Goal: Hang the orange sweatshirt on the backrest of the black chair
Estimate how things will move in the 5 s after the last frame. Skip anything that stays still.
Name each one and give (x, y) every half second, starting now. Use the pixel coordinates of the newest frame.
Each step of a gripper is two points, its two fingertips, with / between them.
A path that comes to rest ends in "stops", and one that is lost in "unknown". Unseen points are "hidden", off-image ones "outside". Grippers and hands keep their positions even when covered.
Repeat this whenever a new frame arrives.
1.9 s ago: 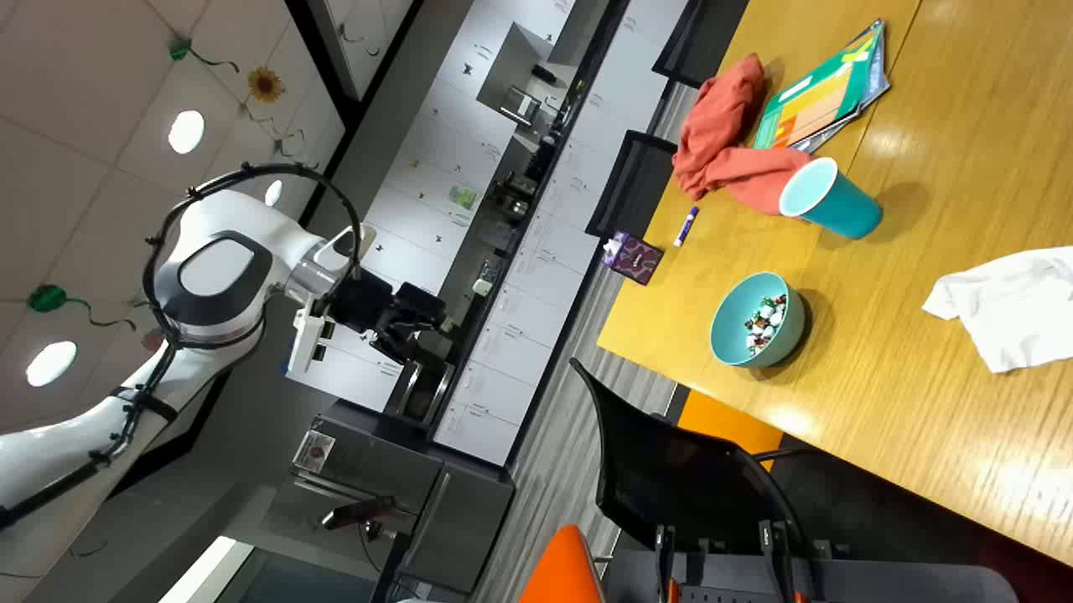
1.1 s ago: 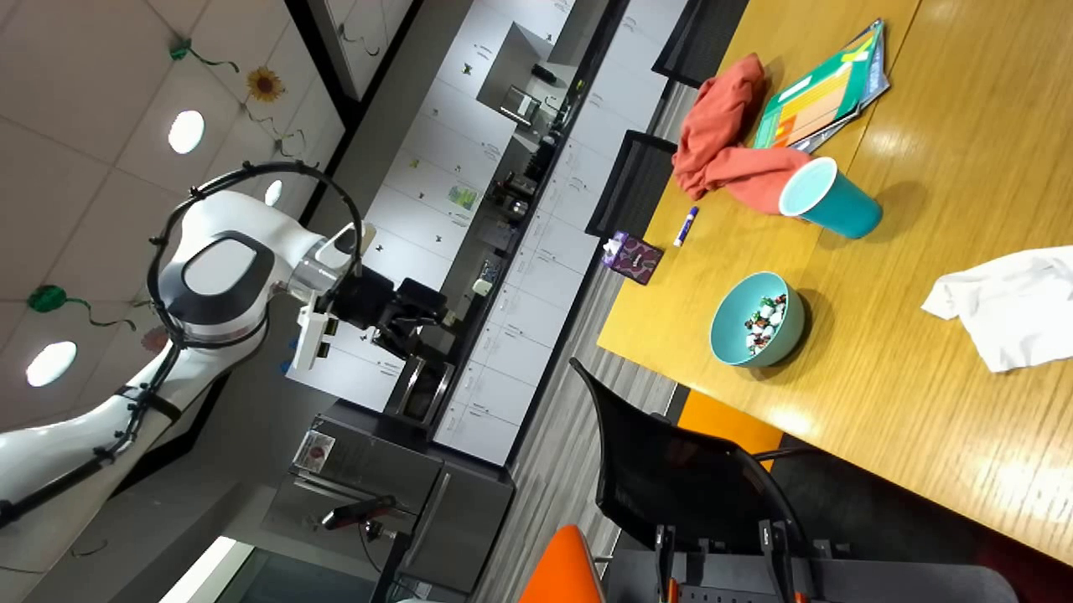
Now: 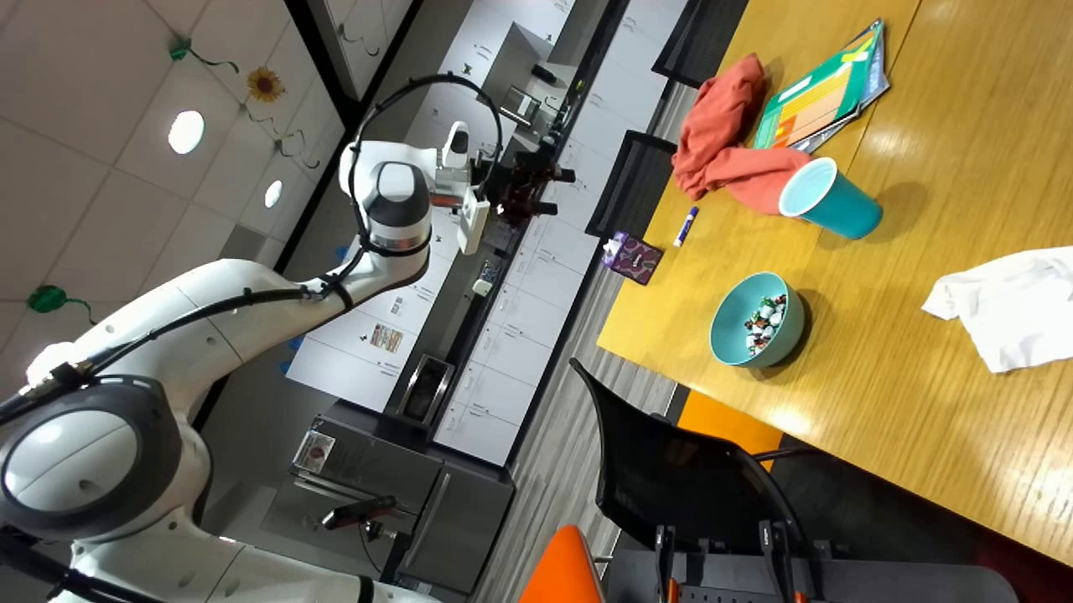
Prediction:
gripper: (573, 177)/(557, 208) (574, 172)/(557, 203) (612, 167)/(589, 193) (678, 166)/(650, 188) (726, 163)/(695, 180) (754, 174)/(721, 188) (757, 175)/(725, 190) (789, 192)/(756, 206) (808, 192)/(774, 206) (810, 194)/(787, 203) (796, 197)/(791, 199)

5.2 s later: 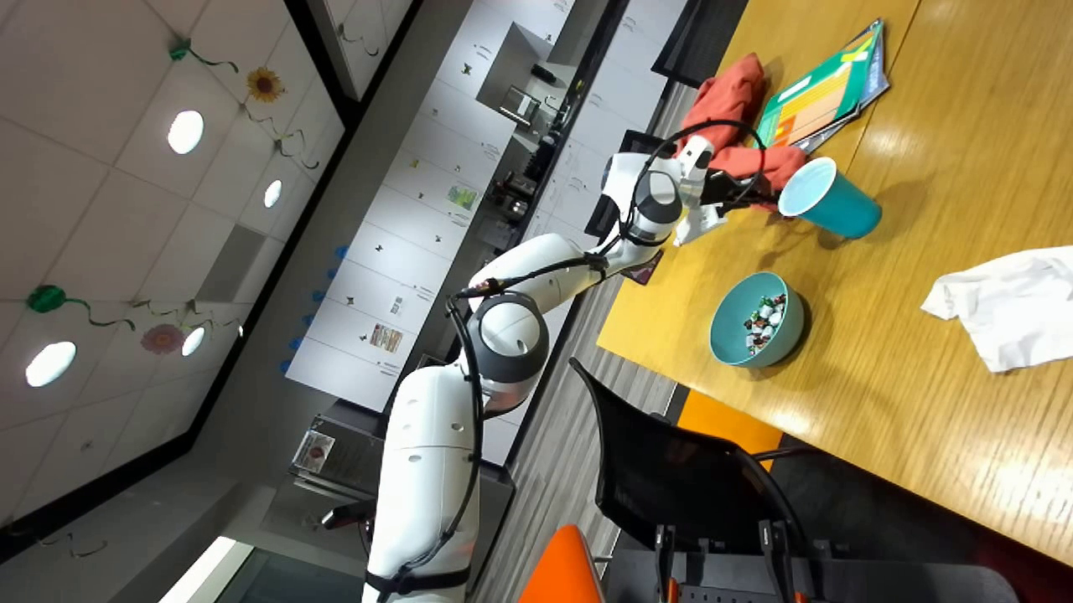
orange sweatshirt: (728, 141) (717, 145) (712, 156) (709, 169) (708, 184) (709, 195) (711, 226) (711, 251) stops
purple and white marker: hidden (686, 226) (686, 228) (685, 236) (682, 255) (684, 269) (684, 290) (682, 317) stops
gripper: (781, 197)/(777, 199) (710, 220)/(707, 223) (689, 243)/(686, 247) (678, 279)/(674, 283) (674, 297)/(671, 301) (684, 322)/(680, 326) (694, 386)/(689, 388) (695, 431)/(690, 433) (683, 394)/(678, 397) (657, 324)/(647, 334) (641, 281)/(620, 309)

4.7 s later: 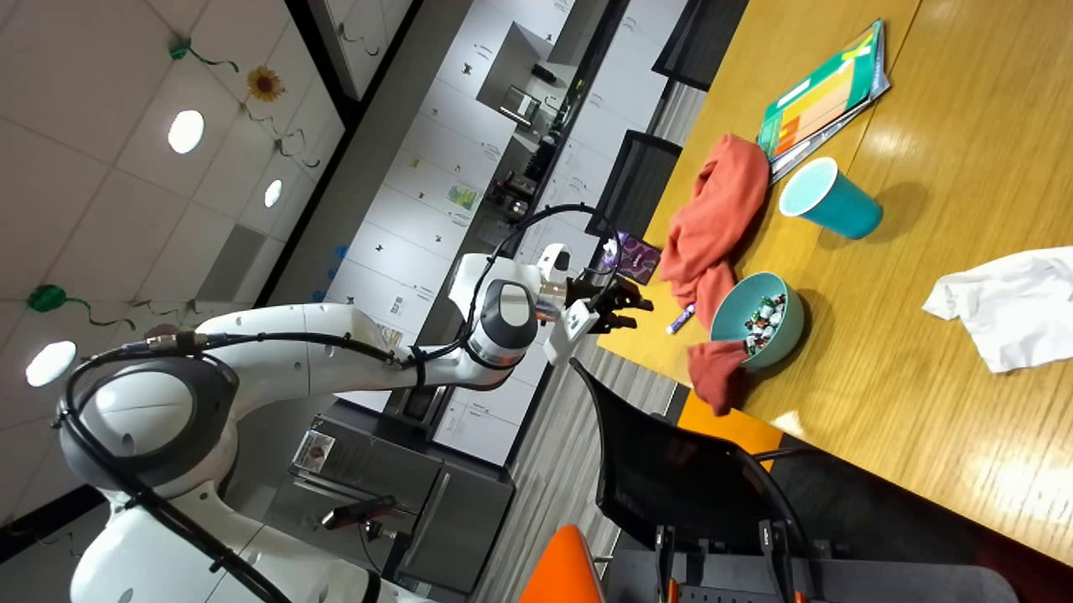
orange sweatshirt: (711, 256) (711, 256) (711, 256) (711, 256) (711, 256) (711, 256) (702, 259) (693, 270) (684, 284) (676, 299) (668, 306)
purple and white marker: (681, 318) (681, 318) (681, 318) (681, 318) (681, 318) (681, 318) (682, 318) (679, 328) (673, 341) (668, 354) (667, 358)
gripper: (650, 306)/(636, 323) (641, 275)/(620, 305) (654, 263)/(635, 289) (679, 246)/(659, 271) (690, 245)/(678, 261) (681, 250)/(680, 252) (645, 258)/(644, 259) (598, 288)/(598, 290) (562, 327)/(562, 329) (567, 327)/(567, 329) (552, 328)/(551, 330)

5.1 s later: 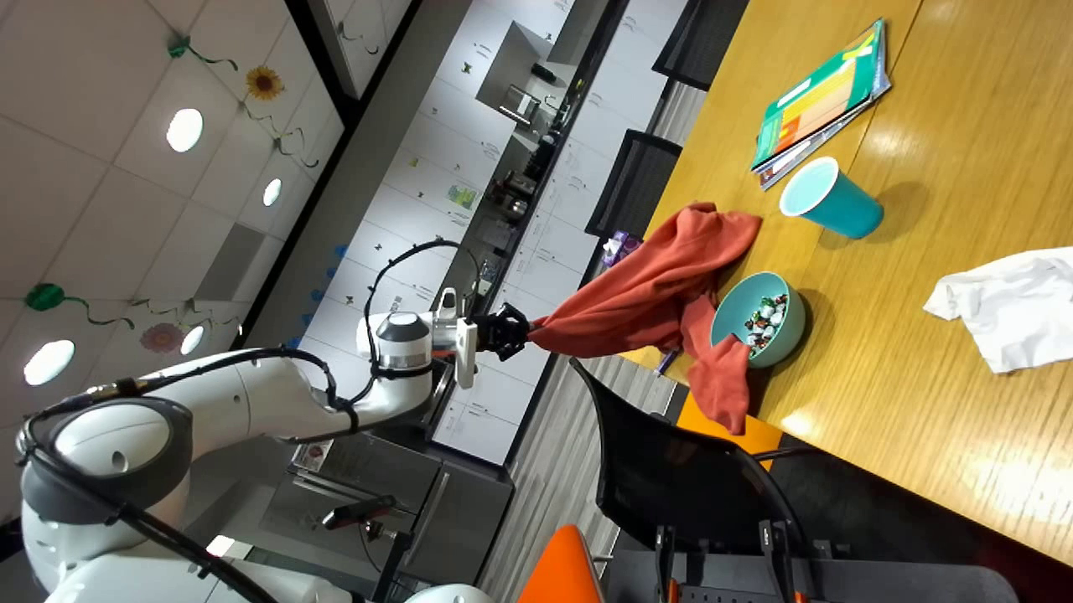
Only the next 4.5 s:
orange sweatshirt: (667, 307) (639, 355) (620, 402) (617, 410) (615, 419) (634, 424) (671, 432) stops
gripper: (544, 330)/(544, 332) (471, 355)/(471, 358) (400, 381)/(401, 384) (364, 402)/(366, 404) (406, 429)/(406, 432) (428, 438)/(429, 444) (422, 428)/(421, 456) (413, 405)/(412, 440) (417, 373)/(416, 406) (435, 372)/(433, 404)

